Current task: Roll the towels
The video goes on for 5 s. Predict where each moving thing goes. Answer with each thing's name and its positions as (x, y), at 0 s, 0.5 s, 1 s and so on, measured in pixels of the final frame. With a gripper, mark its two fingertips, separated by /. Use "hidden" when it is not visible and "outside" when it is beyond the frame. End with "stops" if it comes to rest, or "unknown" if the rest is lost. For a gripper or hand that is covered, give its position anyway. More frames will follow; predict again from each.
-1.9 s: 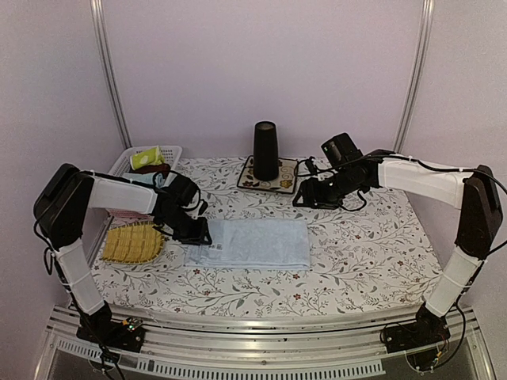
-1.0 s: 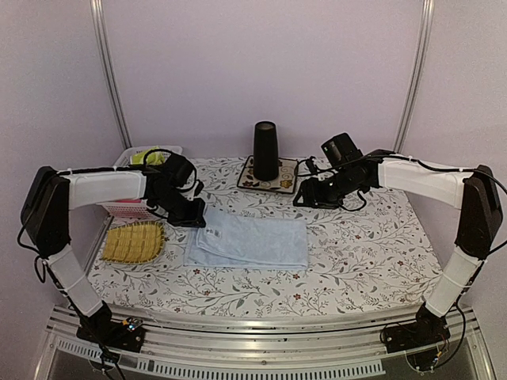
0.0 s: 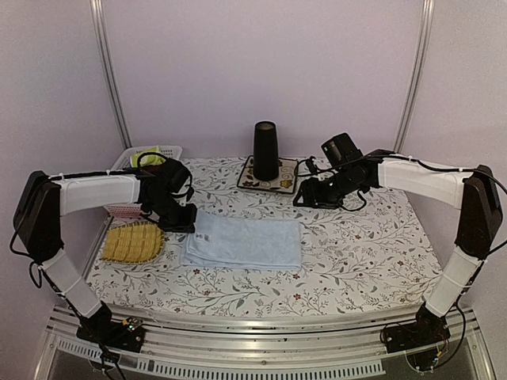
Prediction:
light blue towel: (242, 243) (241, 244) (240, 245) (240, 245) (240, 245) (240, 245) (240, 245) (241, 245) (246, 241) (262, 236) (265, 242)
robot's left gripper: (193, 231)/(193, 231) (188, 245)/(190, 245) (177, 220)/(205, 221) (164, 192)/(194, 192) (156, 215)/(186, 216) (175, 230)/(204, 232) (192, 245)/(218, 247) (186, 245)/(209, 245) (192, 238)/(213, 239) (207, 212)/(232, 217) (201, 199)/(228, 206)
robot's right gripper: (294, 204)/(311, 206) (294, 206)/(311, 208) (291, 210)/(316, 211) (299, 209)/(319, 213) (298, 200)/(315, 205) (299, 212)/(312, 217) (289, 221)/(299, 225) (291, 224)/(296, 226) (295, 226)/(295, 226) (318, 235)/(318, 235) (312, 267)/(312, 267)

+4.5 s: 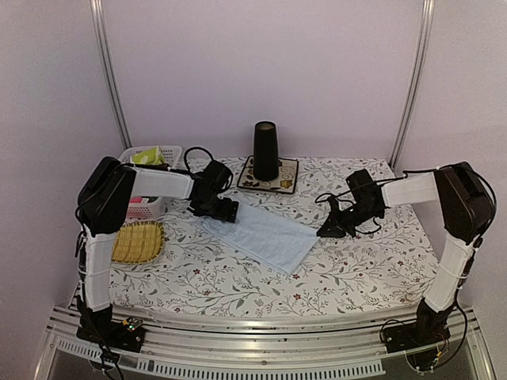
light blue towel: (262, 236) (265, 242) (267, 248) (269, 250) (269, 242) (269, 241) (269, 241) (269, 241) (269, 241) (270, 242) (270, 247)
robot's left gripper: (207, 212)/(232, 217) (201, 199)/(228, 206) (210, 232)/(238, 233) (221, 237)/(248, 237) (246, 214)/(269, 215) (221, 205)/(246, 214) (237, 244)/(247, 275) (238, 265)/(238, 290) (242, 268)/(241, 283) (240, 278)/(240, 278) (239, 291)/(239, 291)
robot's right gripper: (318, 235)/(318, 235) (312, 267)/(312, 267) (308, 248)/(329, 253) (315, 215)/(340, 216) (324, 205)/(352, 204) (322, 241)/(338, 215) (305, 288)/(309, 251) (295, 301)/(294, 273) (290, 291)/(290, 273) (290, 285)/(290, 284) (290, 288)/(290, 287)

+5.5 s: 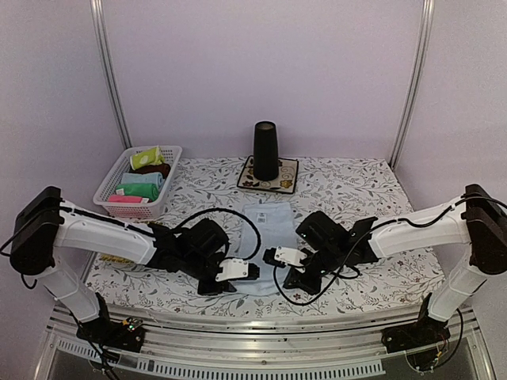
robot's left gripper: (235, 281)/(234, 291) (235, 264)/(235, 291) (240, 273)/(240, 297) (243, 267)/(244, 289) (248, 256)/(250, 278) (259, 276)/(259, 276) (255, 272)/(255, 272) (253, 271)/(253, 271) (255, 273)/(255, 273) stops
robot's right gripper: (285, 286)/(285, 285) (284, 280)/(285, 279) (290, 275)/(290, 275) (295, 274)/(295, 274) (293, 272)/(293, 272) (294, 272)/(294, 272) (293, 271)/(293, 271) (293, 270)/(293, 270) (295, 261)/(302, 254) (294, 282)/(298, 259) (290, 289)/(292, 267)

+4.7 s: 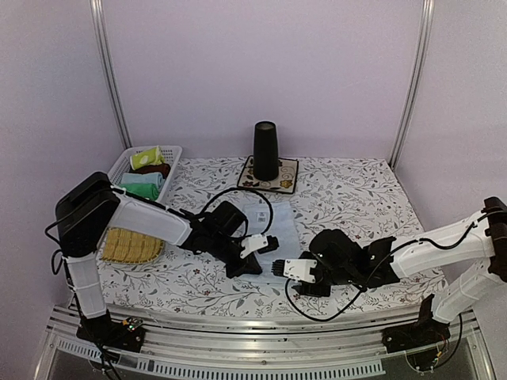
robot's left gripper: (259, 272)/(259, 272) (260, 272)/(260, 272) (260, 272)/(260, 272) (251, 263)/(253, 275) (223, 244)/(230, 270) (232, 265)/(234, 292) (237, 271)/(236, 297) (249, 269)/(248, 289) (253, 279)/(253, 281) (256, 277)/(256, 278) (263, 279)/(263, 280)
robot's right gripper: (293, 286)/(296, 265) (289, 287)/(291, 265) (287, 280)/(288, 268) (284, 279)/(284, 278) (280, 287)/(280, 285) (277, 287)/(277, 286) (277, 288)/(277, 287) (277, 288)/(277, 287) (278, 289)/(279, 284) (293, 268)/(299, 250) (310, 250)/(325, 224)

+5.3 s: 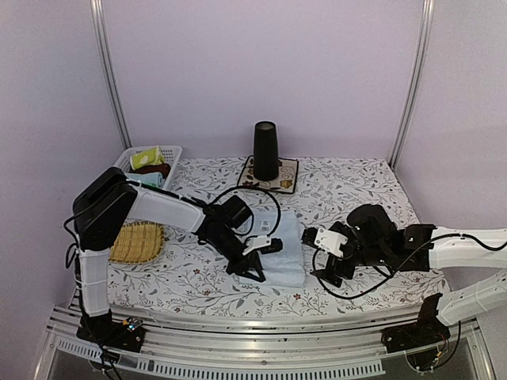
light blue towel: (273, 250) (273, 249) (272, 248) (271, 247) (270, 246) (268, 252) (270, 259) stops
robot's left gripper: (262, 278)/(262, 279) (265, 275)/(265, 276) (265, 275)/(264, 275) (263, 271)/(263, 276) (236, 244)/(240, 268) (227, 254)/(229, 286) (246, 264)/(243, 293) (255, 275)/(252, 292) (258, 286)/(257, 289) (257, 287)/(257, 289) (262, 284)/(262, 286)
robot's right gripper: (311, 272)/(322, 238) (295, 297)/(295, 266) (281, 283)/(281, 268) (281, 276)/(281, 272) (278, 277)/(278, 274) (273, 281)/(273, 278) (273, 288)/(273, 286) (274, 289)/(275, 288) (278, 282)/(281, 270) (299, 261)/(308, 235) (309, 273)/(317, 237)

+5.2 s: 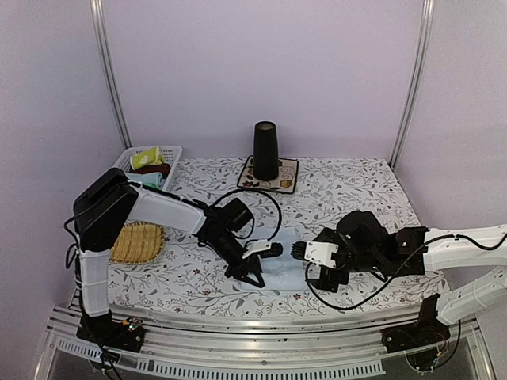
light blue towel: (273, 260) (273, 257) (273, 255) (269, 252) (265, 256) (262, 259) (259, 260) (257, 260) (260, 263) (264, 260) (267, 257)
robot's left gripper: (262, 282)/(262, 284) (261, 274)/(261, 275) (262, 272)/(262, 273) (257, 268)/(256, 274) (224, 244)/(226, 267) (227, 258)/(226, 286) (236, 272)/(233, 296) (245, 274)/(245, 275) (247, 273)/(247, 274) (255, 266)/(255, 267) (258, 265)/(258, 266)
robot's right gripper: (306, 280)/(312, 244) (293, 292)/(292, 262) (283, 278)/(283, 262) (279, 270)/(280, 265) (269, 277)/(269, 273) (262, 280)/(262, 278) (262, 280)/(262, 278) (262, 281)/(263, 278) (286, 268)/(289, 248) (292, 280)/(294, 251) (284, 278)/(284, 252)

